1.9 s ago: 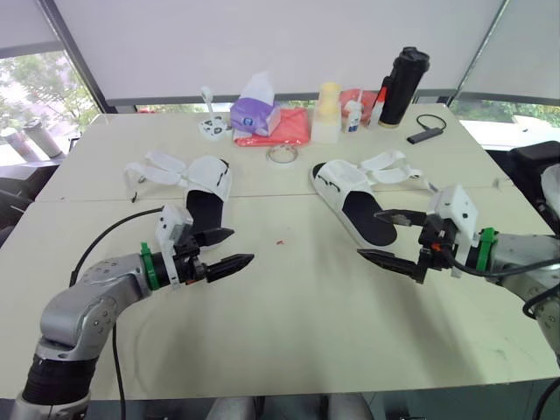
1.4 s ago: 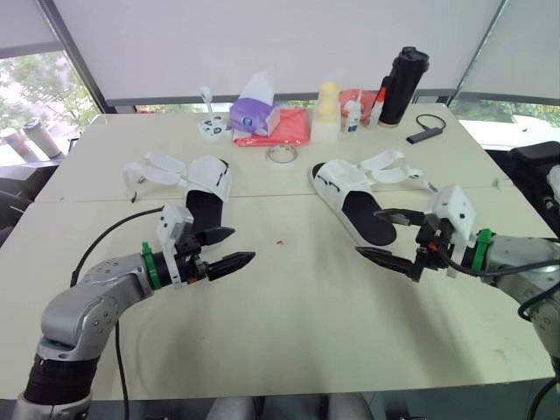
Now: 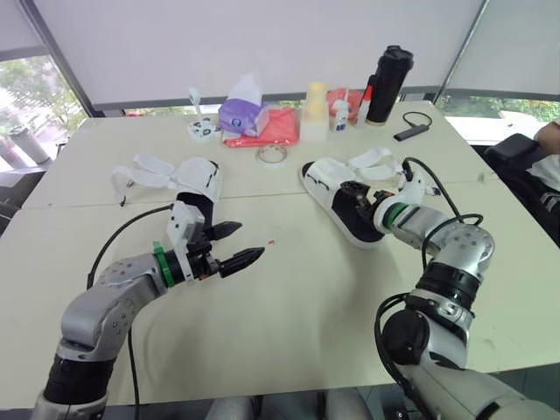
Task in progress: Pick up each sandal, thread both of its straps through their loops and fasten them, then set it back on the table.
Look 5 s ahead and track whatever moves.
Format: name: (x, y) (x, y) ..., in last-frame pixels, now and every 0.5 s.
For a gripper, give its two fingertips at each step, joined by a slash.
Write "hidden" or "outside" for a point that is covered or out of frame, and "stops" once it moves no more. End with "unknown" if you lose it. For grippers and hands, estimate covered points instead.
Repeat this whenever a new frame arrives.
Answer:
white sandal with black insole: (345, 198) (341, 197) (335, 196) (331, 197) (320, 198) (322, 247) (328, 274) (321, 290) stops
left gripper: (242, 224)/(265, 249) (242, 226)/(265, 250) (243, 228)/(267, 251) (244, 227)/(268, 251) (246, 229)/(270, 254) (245, 228)/(268, 252) (248, 228)/(270, 254) (252, 229)/(274, 255) (255, 234)/(276, 262) (260, 251)/(276, 284) (262, 269)/(270, 293)
right gripper: (340, 186)/(342, 192) (334, 169)/(337, 184) (325, 159)/(328, 180) (319, 174)/(322, 181) (304, 180)/(307, 187) (300, 237)/(304, 242) (306, 268)/(311, 271) (298, 281)/(304, 286) (298, 275)/(307, 285) (327, 288)/(334, 289) (355, 295)/(369, 276)

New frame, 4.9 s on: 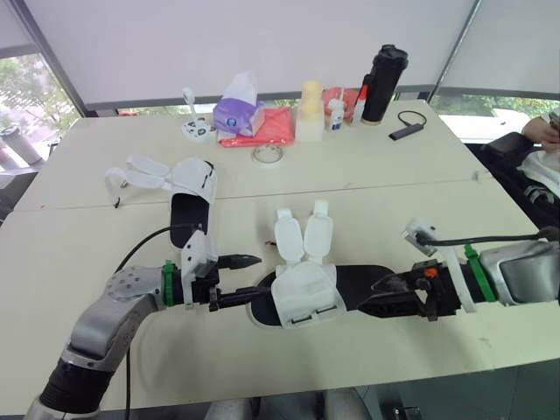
left gripper: (262, 260)/(272, 290) (266, 298)/(267, 303) (278, 300)/(278, 305) (292, 299)/(292, 304) stops
right gripper: (357, 307)/(370, 288) (346, 257)/(362, 240) (339, 251)/(356, 234) (336, 245)/(354, 232) (325, 218)/(339, 222) (314, 191)/(324, 212) (320, 192)/(328, 214) (302, 191)/(312, 213) (300, 186)/(309, 209) (298, 185)/(300, 205) (299, 192)/(301, 202)

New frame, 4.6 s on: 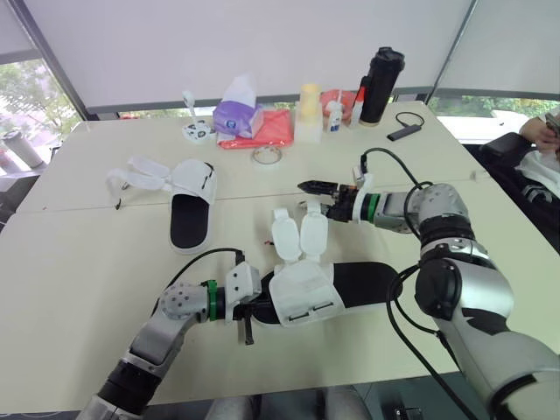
white sandal with black insole: (323, 285) (324, 285) (325, 287) (327, 290) (329, 294) (331, 296) (333, 296) stops
right gripper: (297, 186)/(298, 205) (300, 194)/(302, 202) (303, 226)/(306, 225) (311, 276)/(319, 279) (322, 328)/(338, 343) (372, 366)/(352, 331) (388, 361)/(379, 321) (365, 375)/(366, 338) (334, 396)/(343, 362) (346, 379)/(355, 356) (328, 377)/(339, 355)

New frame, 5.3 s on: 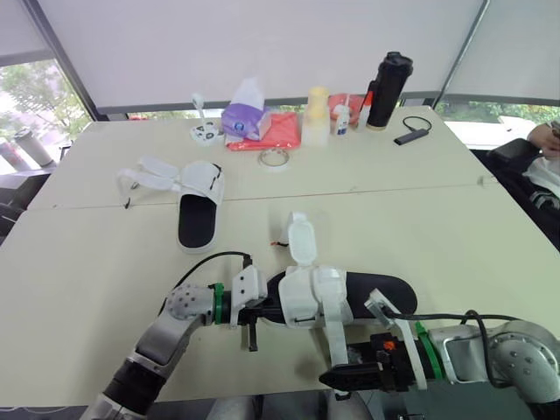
right gripper: (318, 378)/(332, 355) (324, 336)/(332, 326) (327, 300)/(331, 299) (319, 285)/(323, 286) (315, 280)/(318, 281) (315, 288)/(319, 289) (314, 301)/(318, 301) (317, 312)/(320, 310) (331, 313)/(339, 285) (341, 344)/(349, 316) (337, 359)/(348, 333)

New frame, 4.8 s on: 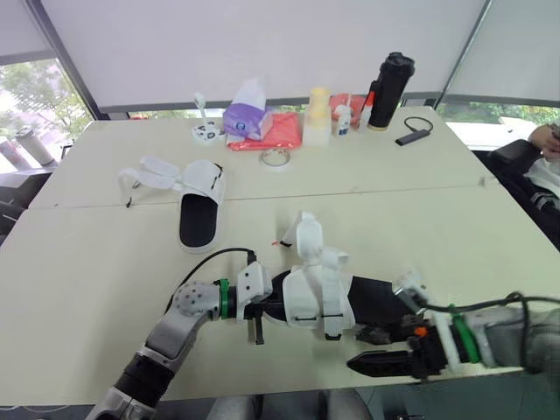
right gripper: (347, 363)/(355, 335) (324, 353)/(338, 331) (311, 346)/(326, 325) (324, 370)/(333, 354) (337, 393)/(341, 383) (345, 395)/(345, 388) (345, 365)/(345, 358) (338, 336)/(340, 331) (323, 284)/(325, 278) (316, 248)/(319, 244) (312, 247)/(316, 245)

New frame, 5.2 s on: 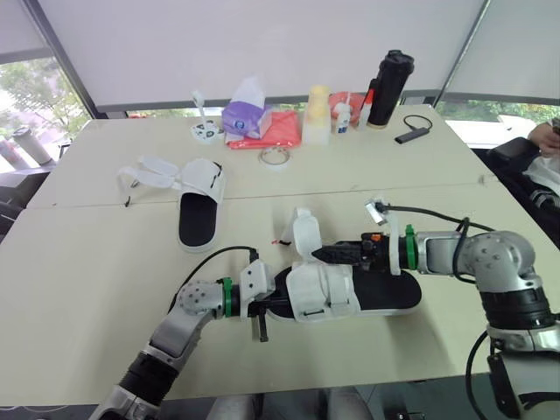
right gripper: (311, 254)/(315, 254) (318, 237)/(322, 239) (307, 232)/(311, 234) (296, 227)/(300, 228) (281, 214)/(287, 216) (273, 202)/(282, 207) (271, 187)/(280, 196) (273, 193)/(281, 200) (281, 213)/(286, 215) (287, 278)/(286, 274) (298, 325)/(303, 333)

